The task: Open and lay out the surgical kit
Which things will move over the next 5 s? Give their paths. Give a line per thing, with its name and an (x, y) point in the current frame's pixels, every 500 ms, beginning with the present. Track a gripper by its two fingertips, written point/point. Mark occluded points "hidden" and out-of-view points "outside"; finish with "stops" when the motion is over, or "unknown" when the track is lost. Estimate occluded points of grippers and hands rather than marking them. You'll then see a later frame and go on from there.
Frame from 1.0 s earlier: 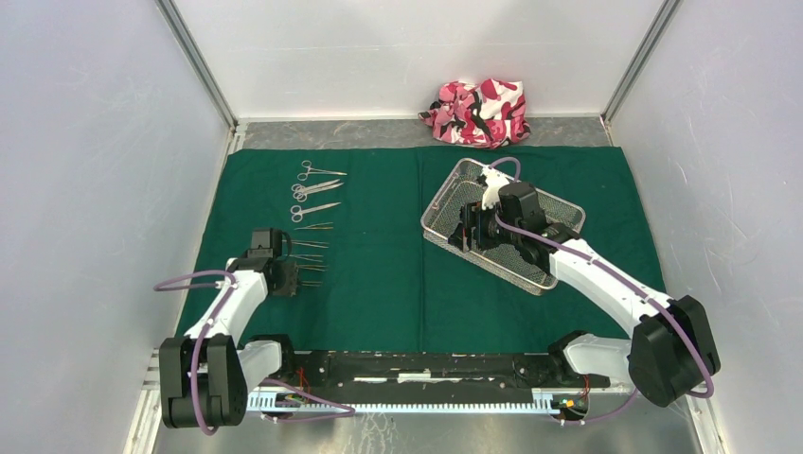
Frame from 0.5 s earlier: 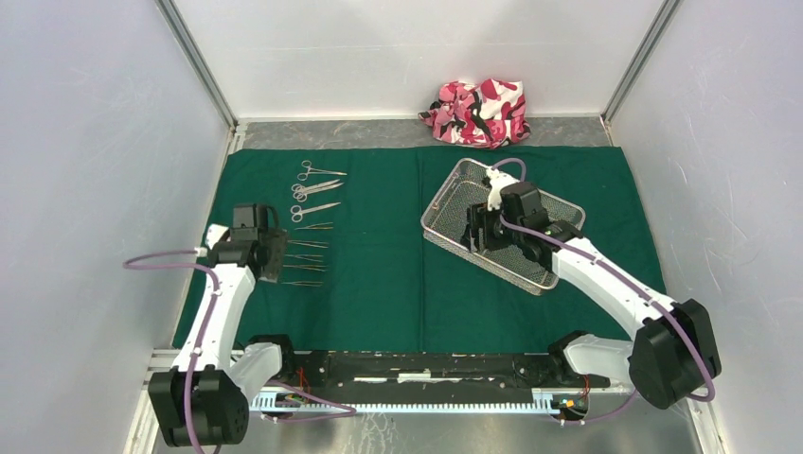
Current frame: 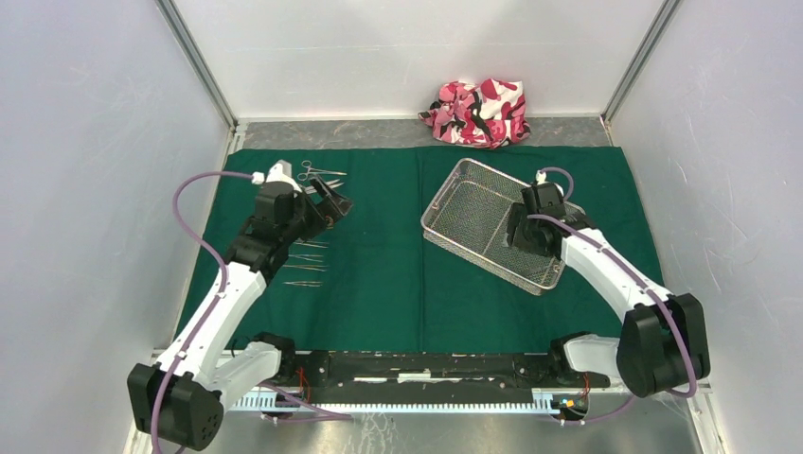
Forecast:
flat metal scalpel handle: hidden hidden hidden hidden hidden (438, 222) (411, 234) (402, 239) (389, 243) (364, 244) (310, 290)
robot's left gripper: (324, 219)/(349, 202) (349, 217)/(379, 214) (352, 217)/(384, 219) (350, 217)/(382, 219) (352, 218)/(384, 221) (385, 225)/(409, 227) (390, 234)/(405, 228) (391, 229)/(399, 225) (394, 234)/(399, 232) (377, 238)/(377, 238) (287, 292)/(287, 292)
robot's right gripper: (508, 243)/(532, 249) (515, 254)/(535, 268) (525, 268)/(533, 275) (527, 266)/(527, 266) (528, 234)/(528, 234) (453, 213)/(453, 213) (407, 238)/(407, 238) (401, 241)/(401, 241) (397, 245)/(397, 245) (395, 250)/(410, 239) (446, 239)/(465, 229)

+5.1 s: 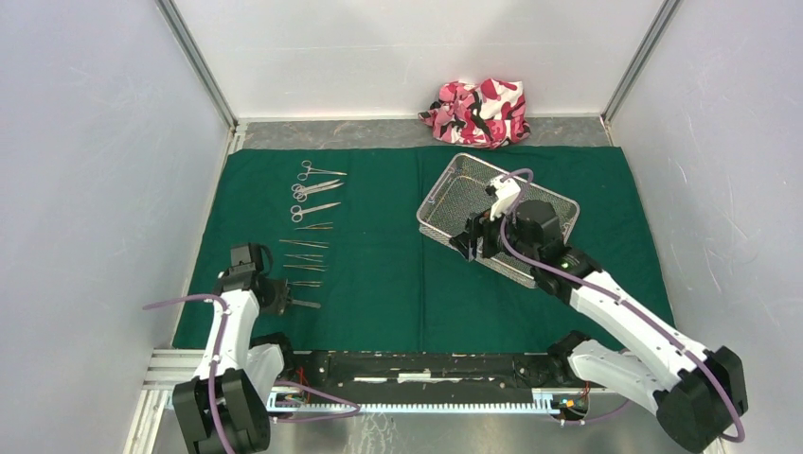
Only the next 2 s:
robot's left gripper: (288, 301)/(288, 301) (285, 312)/(288, 293) (279, 252)/(296, 222) (312, 180)/(343, 191) (281, 165)/(318, 180)
robot's right gripper: (450, 239)/(470, 228) (458, 239)/(479, 227) (493, 206)/(531, 194) (553, 192)/(601, 187) (560, 185)/(609, 184)

